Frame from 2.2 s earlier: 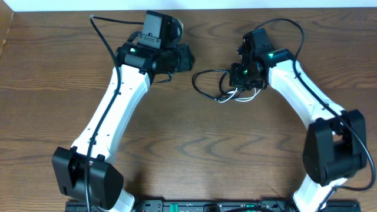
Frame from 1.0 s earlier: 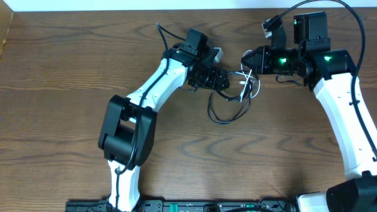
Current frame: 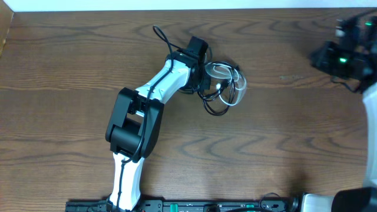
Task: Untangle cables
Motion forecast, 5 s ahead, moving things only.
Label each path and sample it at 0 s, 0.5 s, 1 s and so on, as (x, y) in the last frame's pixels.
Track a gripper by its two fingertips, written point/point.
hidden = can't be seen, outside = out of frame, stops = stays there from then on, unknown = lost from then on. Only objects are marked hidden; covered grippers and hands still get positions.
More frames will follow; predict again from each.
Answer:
black cable: (219, 90) (203, 80) (194, 77) (200, 83) (201, 85) (199, 85) (198, 84) (199, 86) (200, 86) (199, 86) (202, 91)
white cable: (228, 82) (213, 67) (206, 60) (211, 67) (210, 69) (210, 71) (210, 72) (207, 71) (207, 72) (207, 70) (216, 67)
robot's left gripper: (202, 86)/(203, 86) (196, 75)/(197, 75) (199, 58)/(200, 58) (204, 68)/(205, 68) (204, 72)/(205, 72) (204, 72)/(205, 72) (203, 73)/(204, 73) (203, 74)/(204, 74) (203, 74)/(204, 74) (203, 74)/(204, 74) (207, 82)/(208, 83)
robot's right gripper: (313, 55)/(313, 55) (316, 57)/(324, 60) (264, 49)/(280, 48) (223, 53)/(240, 47) (209, 60)/(219, 55) (219, 51)/(219, 51) (275, 20)/(275, 20) (277, 31)/(289, 29) (220, 60)/(234, 53) (209, 72)/(216, 65) (230, 55)/(230, 55)

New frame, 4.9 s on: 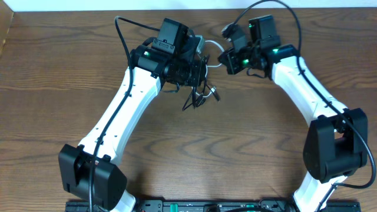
black cable: (199, 87) (211, 104) (234, 87) (234, 88) (234, 88) (232, 88) (230, 88) (226, 89) (224, 89) (218, 89) (218, 89)
white cable: (210, 67) (234, 69) (252, 69) (266, 76) (279, 79) (282, 81) (262, 77) (260, 79) (258, 79) stops
robot's left gripper: (203, 77)/(204, 77) (212, 98)/(212, 98) (232, 84)/(233, 85) stops
robot's right gripper: (221, 58)/(221, 58) (262, 56)/(262, 56) (278, 60)/(278, 60) (299, 72)/(299, 72) (315, 82)/(315, 82) (314, 83)/(316, 84) (282, 67)/(292, 67) (257, 60)/(264, 54) (251, 65)/(258, 59) (239, 70)/(244, 63) (234, 69)/(237, 65)

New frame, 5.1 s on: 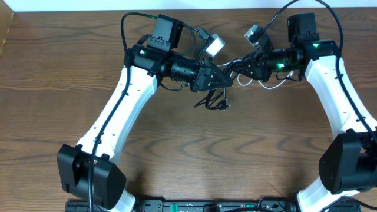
black cable: (219, 88) (226, 88) (214, 90) (202, 92) (211, 92) (209, 87) (209, 86) (209, 82) (207, 87) (205, 87) (204, 88)
white cable: (257, 77) (256, 78) (247, 79) (239, 79) (242, 79) (241, 76) (240, 74) (239, 72) (243, 78) (240, 78) (236, 78)
robot's left gripper: (232, 81)/(232, 82) (229, 80)/(230, 80) (205, 75)/(206, 76) (207, 80)/(208, 81) (209, 76)/(210, 76) (211, 73)/(212, 73) (213, 72)/(213, 72) (213, 70)/(213, 70) (196, 68)/(197, 68) (191, 71)/(191, 71) (206, 78)/(206, 79)
robot's right gripper: (234, 68)/(236, 64) (248, 67)/(248, 67) (259, 61)/(259, 61) (256, 51)/(264, 50) (239, 65)/(250, 60) (235, 67)/(247, 60) (234, 59)/(246, 54) (234, 60)/(234, 60) (253, 75)/(253, 75) (263, 66)/(263, 66) (255, 33)/(255, 32)

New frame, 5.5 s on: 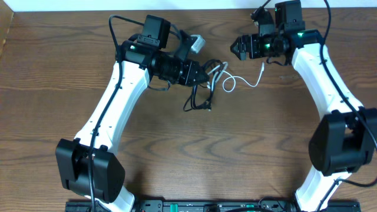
black cable: (203, 89) (193, 84) (193, 85) (194, 86) (192, 83) (196, 78) (195, 72) stops
white cable: (232, 77) (211, 71) (209, 73) (207, 75) (202, 74) (207, 68) (211, 61) (210, 62) (210, 63) stops
robot's left gripper: (207, 77)/(207, 77) (196, 64)/(197, 63) (196, 63)/(197, 63) (196, 63)/(197, 63) (193, 61)/(193, 61) (190, 63)/(191, 62) (178, 62)/(179, 62) (193, 60)/(193, 60) (200, 58)/(200, 58) stops
robot's right gripper: (232, 49)/(254, 46) (215, 61)/(232, 59) (201, 70)/(209, 69) (190, 76)/(197, 75) (191, 75)/(191, 75) (199, 70)/(199, 70) (235, 40)/(235, 40) (221, 51)/(227, 50) (206, 65)/(209, 65) (204, 67)/(208, 66) (201, 68)/(205, 67)

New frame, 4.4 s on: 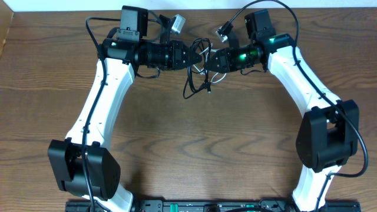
black cable: (197, 69) (196, 69) (194, 69) (195, 70) (190, 77) (190, 80) (206, 83) (215, 79) (218, 70) stops
white cable: (210, 64) (208, 64) (204, 65) (205, 66) (206, 68) (210, 69) (212, 68) (218, 60) (221, 55) stops
robot's left gripper: (200, 58)/(201, 58) (200, 58)/(201, 58) (201, 58)/(201, 58) (200, 58)/(201, 58) (174, 65)/(175, 65) (169, 77)/(170, 77) (170, 85)/(177, 84) (169, 82)/(182, 81) (176, 81)/(189, 81) (185, 81)/(198, 81) (181, 80)/(194, 78)
robot's right gripper: (205, 67)/(209, 66) (201, 68)/(205, 68) (196, 69)/(200, 69) (201, 69)/(201, 69) (205, 71)/(205, 71) (210, 71)/(210, 71) (210, 67)/(210, 67) (216, 68)/(216, 68) (232, 64)/(241, 64) (234, 44)/(245, 42) (230, 50)/(237, 47)

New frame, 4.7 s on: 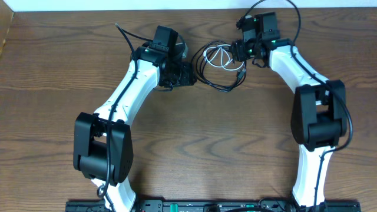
black cable: (220, 69) (220, 69) (221, 70) (223, 73) (223, 73) (223, 73) (223, 73) (223, 73) (217, 84) (212, 89) (212, 84)
white cable: (222, 57) (222, 56) (223, 58) (227, 63) (227, 63) (227, 63) (227, 63) (228, 63) (224, 71) (218, 72) (213, 62)
robot's left gripper: (183, 81)/(196, 80) (181, 79)/(194, 77) (181, 79)/(194, 77) (181, 79)/(194, 77) (191, 67)/(204, 65) (210, 71)/(224, 68) (215, 71)/(225, 68) (216, 63)/(220, 61) (212, 71)/(213, 71) (222, 54)/(223, 54) (215, 27)/(216, 27)
robot's right gripper: (231, 49)/(241, 46) (229, 47)/(234, 45) (226, 47)/(226, 47) (240, 25)/(240, 25) (256, 37)/(262, 38) (278, 38)/(291, 41) (277, 43)/(291, 46) (276, 51)/(289, 54) (275, 45)/(288, 48) (256, 44)/(271, 45) (243, 46)/(256, 47)

